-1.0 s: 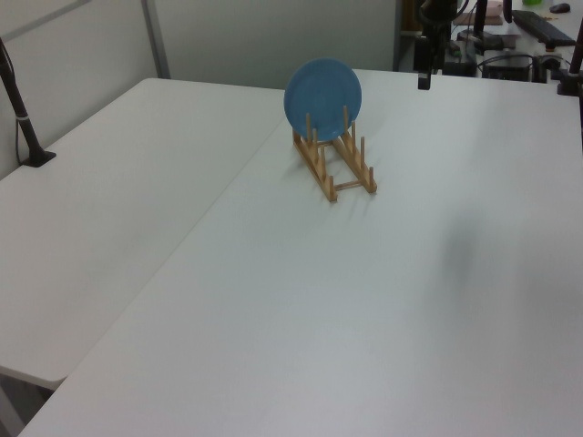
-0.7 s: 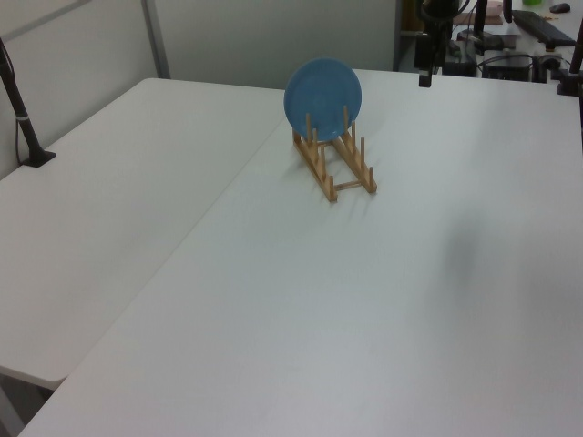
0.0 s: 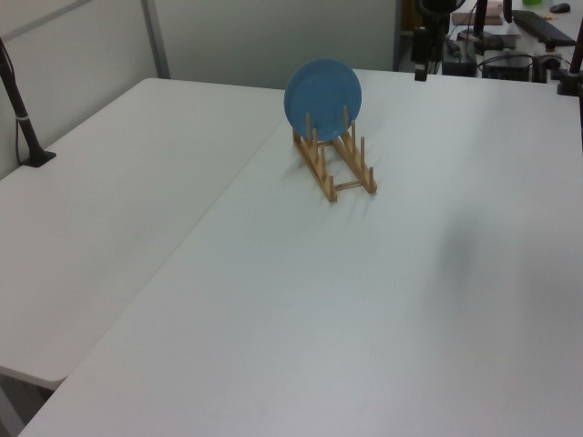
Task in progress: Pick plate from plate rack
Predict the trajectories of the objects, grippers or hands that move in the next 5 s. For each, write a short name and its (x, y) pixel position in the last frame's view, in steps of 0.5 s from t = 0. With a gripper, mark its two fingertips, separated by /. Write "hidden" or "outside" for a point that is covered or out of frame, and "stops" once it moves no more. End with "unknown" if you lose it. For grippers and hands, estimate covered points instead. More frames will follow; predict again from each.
blue plate: (322, 99) (322, 99) (322, 99) (322, 99) (322, 99) (323, 99) (323, 95) (315, 73) (316, 45) (321, 75) (370, 121)
gripper: (434, 61)/(420, 80) (390, 41)/(378, 59) (362, 39)/(350, 58) (345, 52)/(336, 68) (343, 60)/(338, 69) (342, 59)/(338, 65) (343, 58)/(341, 62) (342, 38)/(341, 40) (345, 7)/(344, 9) (349, 45)/(348, 46) (380, 90)/(379, 91)

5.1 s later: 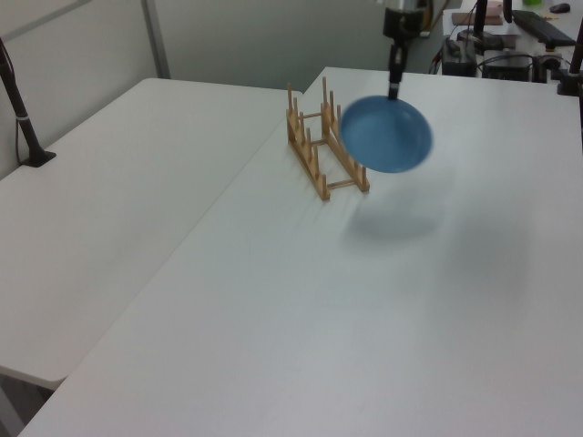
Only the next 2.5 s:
blue plate: (385, 134) (439, 169) (454, 205) (458, 223) stops
gripper: (395, 99)/(395, 100) (425, 135)/(426, 135) (431, 177)/(432, 177) (428, 190)/(434, 191) (409, 129)/(421, 136) (424, 78)/(422, 93)

